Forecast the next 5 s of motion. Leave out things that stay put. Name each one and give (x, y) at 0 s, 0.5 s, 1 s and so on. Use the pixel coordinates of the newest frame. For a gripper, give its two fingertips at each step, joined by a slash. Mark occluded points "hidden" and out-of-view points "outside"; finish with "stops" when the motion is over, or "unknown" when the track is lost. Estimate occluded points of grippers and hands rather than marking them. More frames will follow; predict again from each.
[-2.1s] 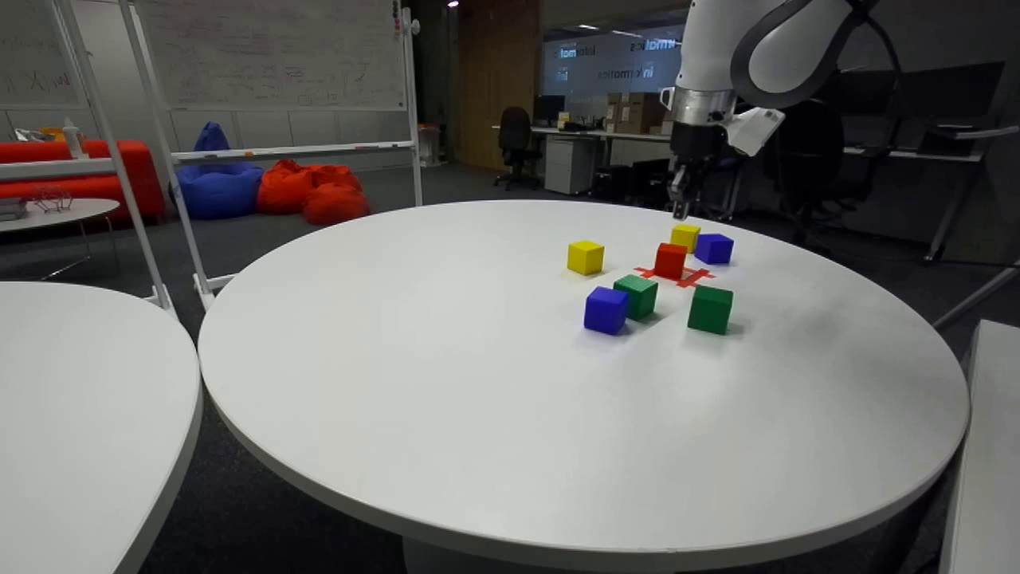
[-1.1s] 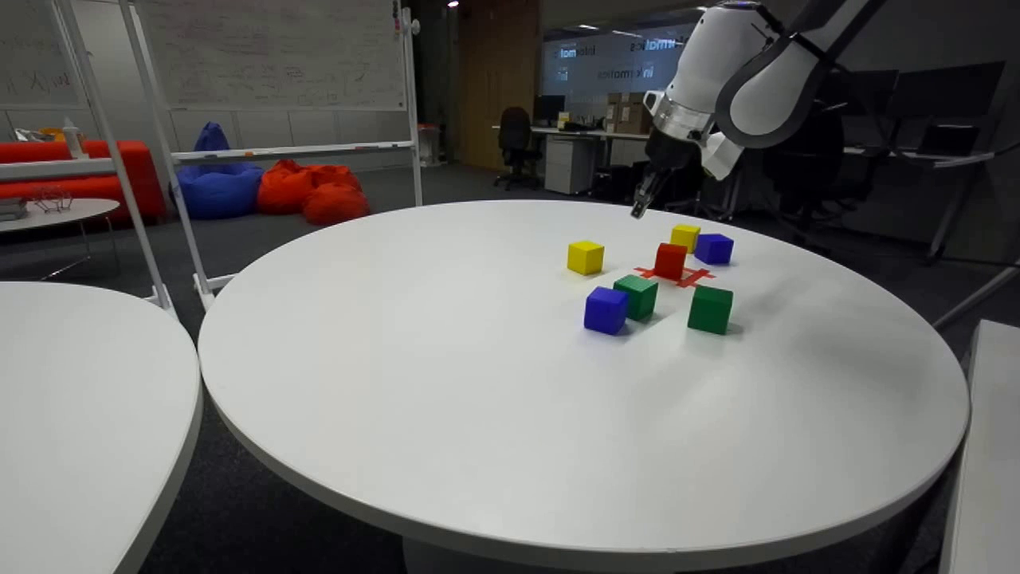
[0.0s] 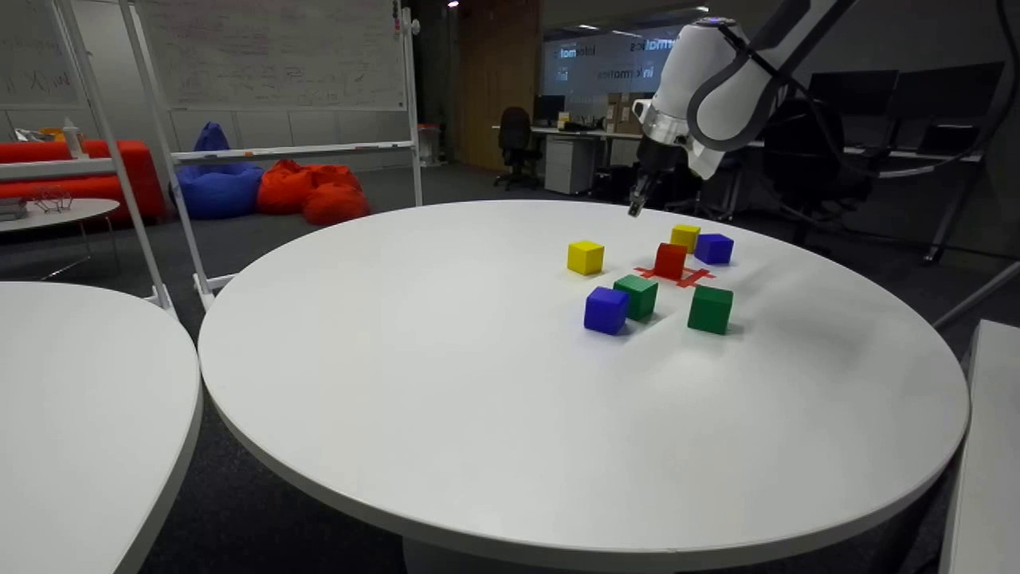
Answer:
gripper: (632, 215)/(632, 215) (634, 221)/(634, 221) (640, 229)/(640, 229) (636, 230)/(636, 230) (621, 235)/(621, 235) (634, 241)/(634, 241) (643, 244)/(643, 244) (651, 245)/(651, 245) (654, 245)/(654, 245) (654, 245)/(653, 245) (641, 256)/(641, 256)

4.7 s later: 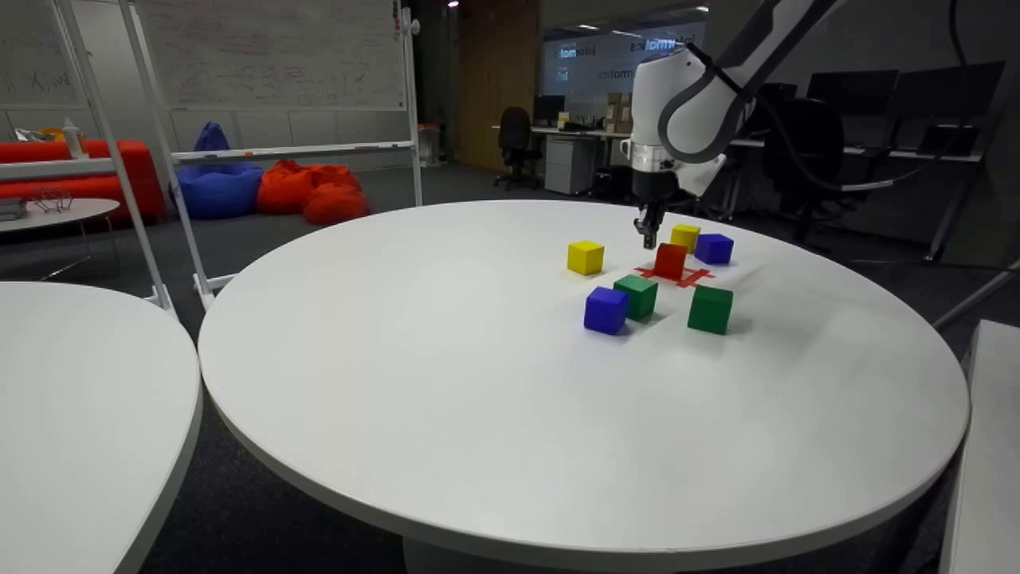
gripper: (649, 247)/(649, 248) (639, 263)/(639, 263) (639, 265)/(639, 265) (640, 266)/(640, 266) (637, 264)/(637, 264) (634, 255)/(633, 255) (634, 257)/(634, 257) (637, 259)/(637, 259) (649, 265)/(649, 265) stops

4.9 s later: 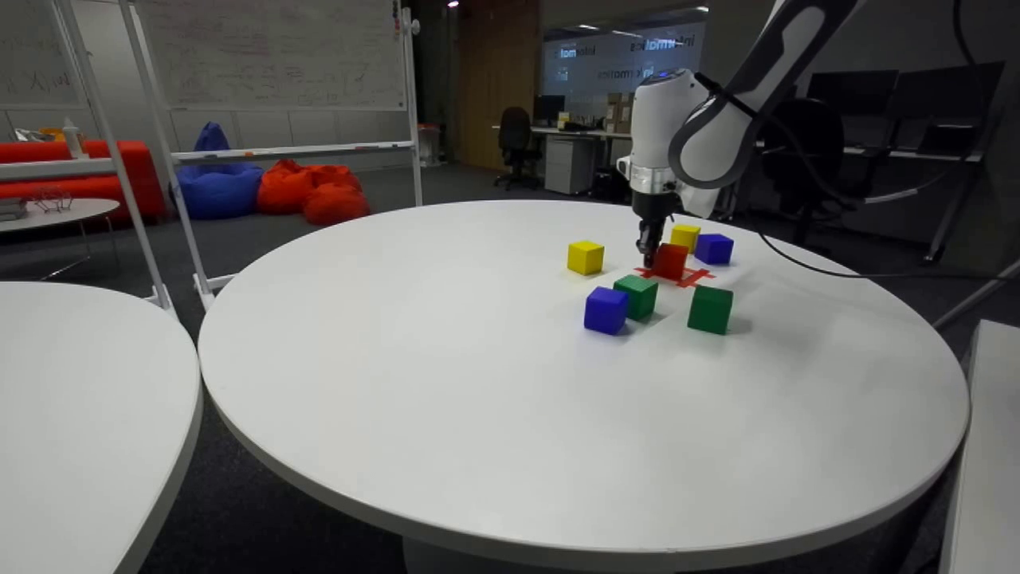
gripper: (649, 265)/(649, 265) (648, 264)/(648, 265) (650, 252)/(650, 252) (655, 243)/(655, 243) (655, 245)/(655, 245) (659, 249)/(659, 249) (660, 250)/(660, 250) (659, 249)/(659, 249) (644, 201)/(644, 201) (638, 170)/(638, 170) (638, 171)/(638, 172)

